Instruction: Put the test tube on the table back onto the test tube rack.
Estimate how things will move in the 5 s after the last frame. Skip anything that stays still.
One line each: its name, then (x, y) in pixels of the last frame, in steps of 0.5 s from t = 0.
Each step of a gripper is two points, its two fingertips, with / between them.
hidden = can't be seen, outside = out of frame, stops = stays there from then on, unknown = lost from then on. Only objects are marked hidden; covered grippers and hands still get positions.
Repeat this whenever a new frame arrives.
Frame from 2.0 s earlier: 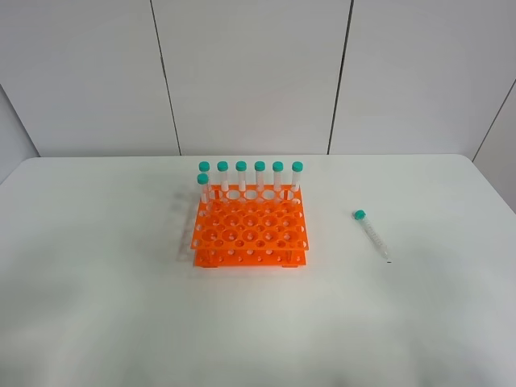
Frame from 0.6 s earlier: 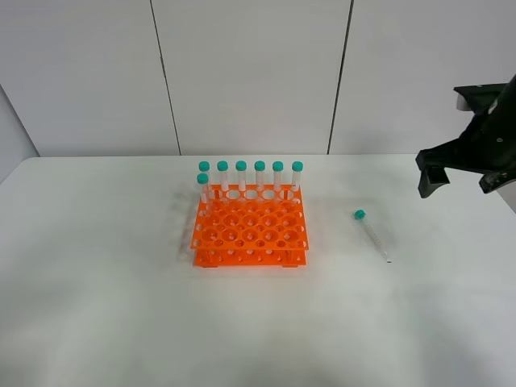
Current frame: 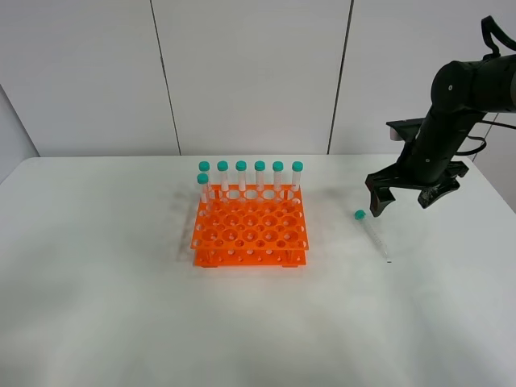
clear test tube with teal cap: (372, 234) (372, 234) (372, 234) (372, 234) (380, 215) (396, 177) (384, 174) (326, 200) (287, 212) (284, 208) (278, 192)
right gripper: (375, 216)/(423, 207) (369, 237)/(414, 227) (358, 237)/(403, 231) (354, 242)/(397, 236) (365, 229)/(398, 223) (389, 191)/(403, 187) (382, 196)/(386, 190) (326, 227)/(328, 217) (289, 236)/(290, 226) (284, 232)/(285, 222) (279, 216)/(280, 206)

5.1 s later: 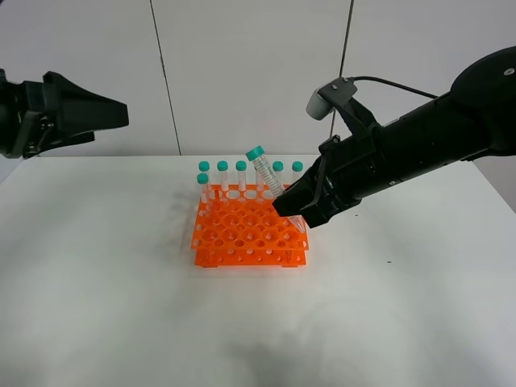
left gripper: (127, 115)/(94, 135) (211, 132)/(176, 152) (257, 143)/(221, 162) (274, 150)/(238, 168) (287, 156)/(253, 172) (280, 158)/(256, 170) (272, 159)/(259, 167) stops
right gripper: (277, 212)/(279, 202) (276, 217)/(278, 206) (276, 219)/(277, 209) (275, 220)/(277, 210) (275, 221)/(277, 210) (275, 221)/(277, 210) (275, 221)/(277, 210) (272, 220)/(282, 207) (292, 202)/(315, 191) (362, 168)/(393, 164) (410, 186)/(451, 178)

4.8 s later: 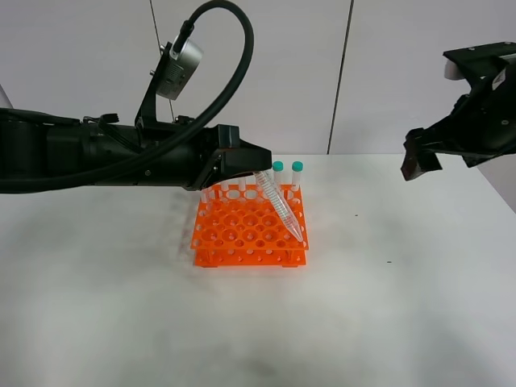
clear test tube with teal cap: (275, 198) (275, 198) (275, 198) (277, 200) (278, 199) (278, 197) (268, 188) (226, 162) (212, 146) (239, 158) (216, 154)
left gripper: (270, 160)/(260, 167) (270, 160)/(260, 167) (271, 160)/(260, 167) (273, 160)/(263, 168) (274, 160)/(263, 167) (274, 159)/(263, 166) (264, 149)/(253, 156) (224, 134)/(219, 131) (210, 159)/(221, 117) (246, 180)/(252, 133) (232, 156)/(224, 129)
right gripper: (405, 178)/(435, 168) (423, 203)/(484, 199) (463, 259)/(514, 257) (495, 324)/(514, 328) outside outside outside outside outside outside outside

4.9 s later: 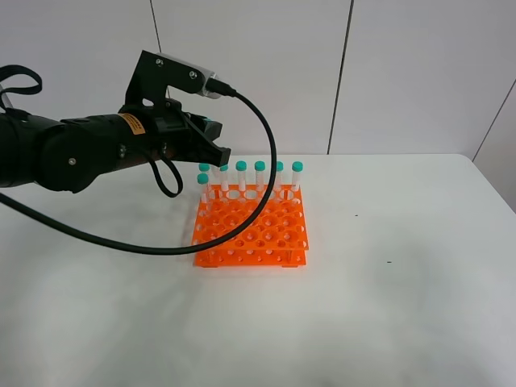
clear test tube with teal cap: (213, 152) (231, 160) (223, 170) (222, 172) (221, 174) (221, 172) (223, 177) (223, 183) (224, 189) (224, 192) (225, 196)
left gripper: (228, 156)/(221, 128) (253, 156)/(242, 135) (245, 167)/(234, 146) (243, 169)/(232, 148) (241, 170)/(230, 150) (240, 168)/(229, 149) (244, 173)/(232, 154) (244, 180)/(232, 163) (245, 186)/(233, 169) (245, 190)/(233, 173) (246, 194)/(234, 177)

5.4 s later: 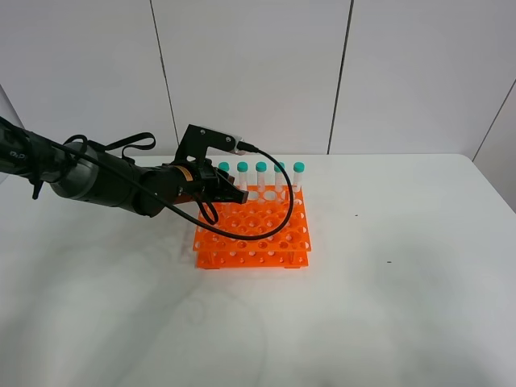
left gripper: (246, 198)/(234, 180) (247, 196)/(236, 178) (247, 183)/(237, 168) (232, 176)/(225, 159) (197, 185)/(185, 169) (131, 211)/(97, 204) (65, 236)/(8, 238) outside outside outside outside

